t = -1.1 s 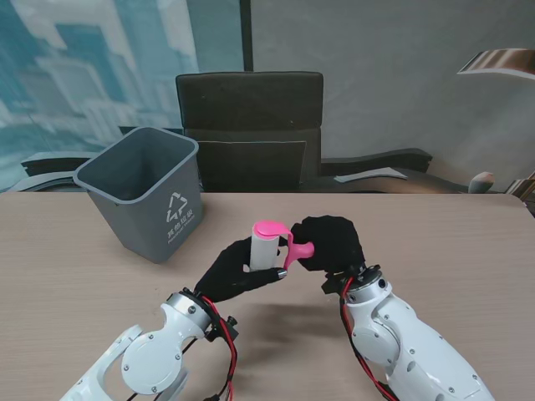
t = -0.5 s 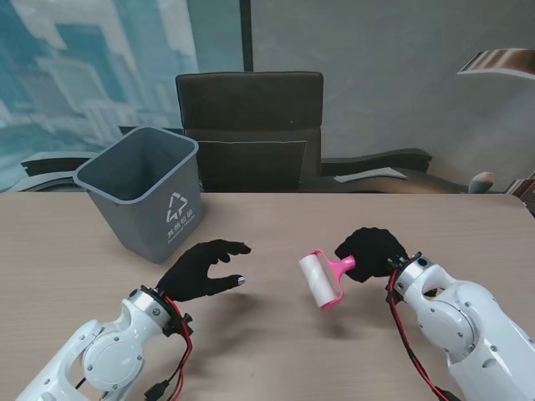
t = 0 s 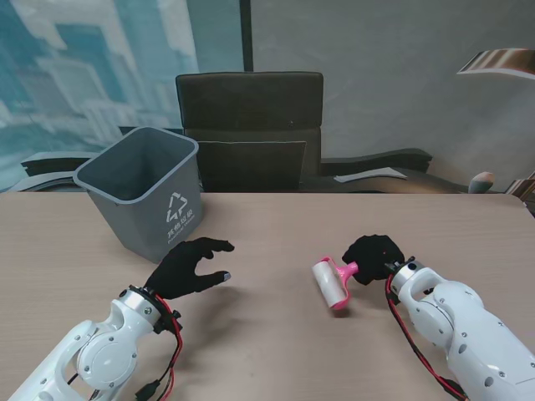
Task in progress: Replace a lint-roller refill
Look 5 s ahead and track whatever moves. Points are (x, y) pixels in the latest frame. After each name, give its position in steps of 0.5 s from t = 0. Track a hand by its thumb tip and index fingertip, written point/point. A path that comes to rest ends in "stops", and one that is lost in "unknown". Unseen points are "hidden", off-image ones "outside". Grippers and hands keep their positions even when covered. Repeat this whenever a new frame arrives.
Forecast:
pink lint roller with white roll: (345, 278) (355, 281) (384, 277) (395, 277) (358, 281) (333, 284) (375, 277) (402, 277) (354, 278) (343, 279) (356, 278)
right hand: (355, 276)/(344, 259) (367, 278)/(356, 263) (397, 275)/(386, 260) (409, 278)/(399, 262) (371, 280)/(361, 265) (344, 282)/(334, 267) (390, 278)/(380, 261) (416, 280)/(409, 263) (368, 280)/(359, 264) (357, 279)/(348, 263) (370, 278)/(361, 262)

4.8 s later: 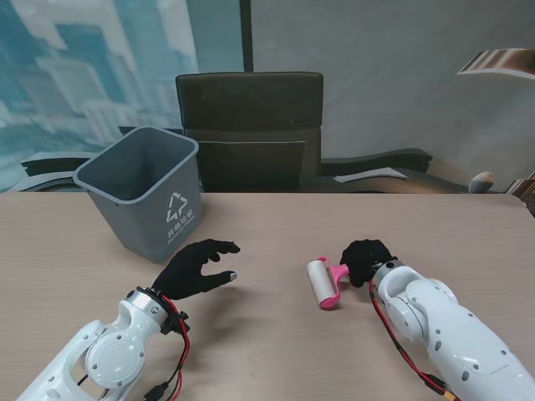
pink lint roller with white roll: (337, 279) (388, 276) (393, 274) (370, 267) (355, 257) (361, 251) stops
left hand: (235, 275)/(239, 250) (236, 275)/(240, 250) (238, 275)/(242, 250) (238, 275)/(242, 250) (238, 276)/(242, 251) (239, 274)/(243, 251) (238, 274)/(242, 251) (239, 262)/(242, 236) (239, 263)/(241, 234) (239, 267)/(241, 237) (239, 267)/(242, 237)
right hand: (351, 278)/(341, 262) (402, 279)/(394, 262) (407, 279)/(400, 261) (380, 270)/(374, 252) (363, 260)/(358, 242) (369, 259)/(365, 237) (372, 270)/(371, 243) (350, 245)/(350, 217) (310, 244)/(307, 217) (295, 255)/(292, 230) (298, 257)/(295, 233)

